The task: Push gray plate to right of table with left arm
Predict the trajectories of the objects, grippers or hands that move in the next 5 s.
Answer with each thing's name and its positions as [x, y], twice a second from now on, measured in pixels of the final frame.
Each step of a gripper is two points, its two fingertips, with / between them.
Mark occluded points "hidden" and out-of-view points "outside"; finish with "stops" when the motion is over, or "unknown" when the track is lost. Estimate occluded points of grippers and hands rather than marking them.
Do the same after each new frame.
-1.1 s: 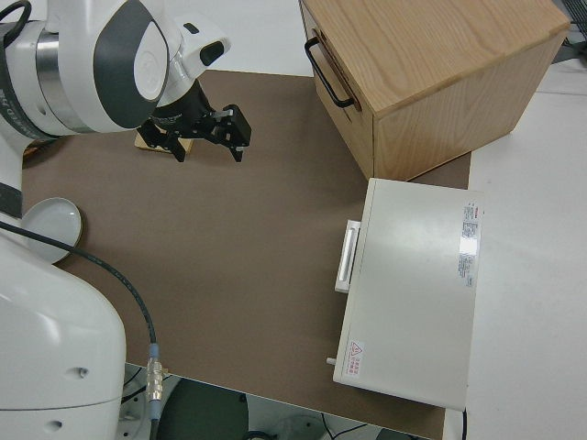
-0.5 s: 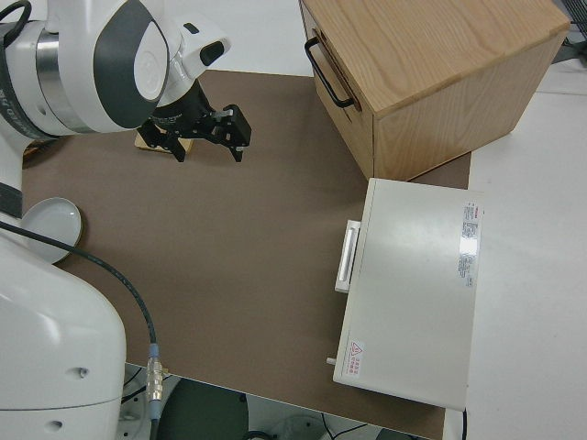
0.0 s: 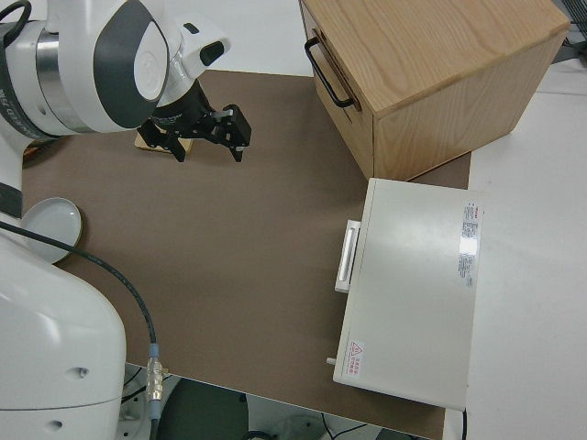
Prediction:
gray plate: [50, 231] [50, 231] [50, 231] [50, 231] [50, 231] [50, 231] [49, 232] [49, 232] [57, 234] [78, 237] [102, 240]
left gripper: outside outside outside outside outside [29, 227]/[30, 237] [25, 228]/[26, 236] [24, 230]/[24, 236] [34, 231]/[33, 237] [56, 235]/[54, 240] [79, 237]/[78, 243]

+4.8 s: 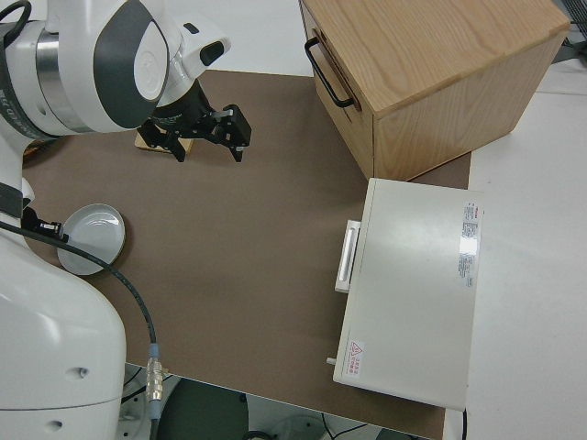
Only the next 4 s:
gray plate: [91, 239] [119, 240] [150, 245] [180, 250] [199, 252] [203, 252] stops
left gripper: [69, 236]/[67, 242] [95, 237]/[94, 244] [125, 243]/[123, 249] [154, 248]/[152, 255] [171, 249]/[170, 256] [176, 244]/[175, 251] outside outside outside

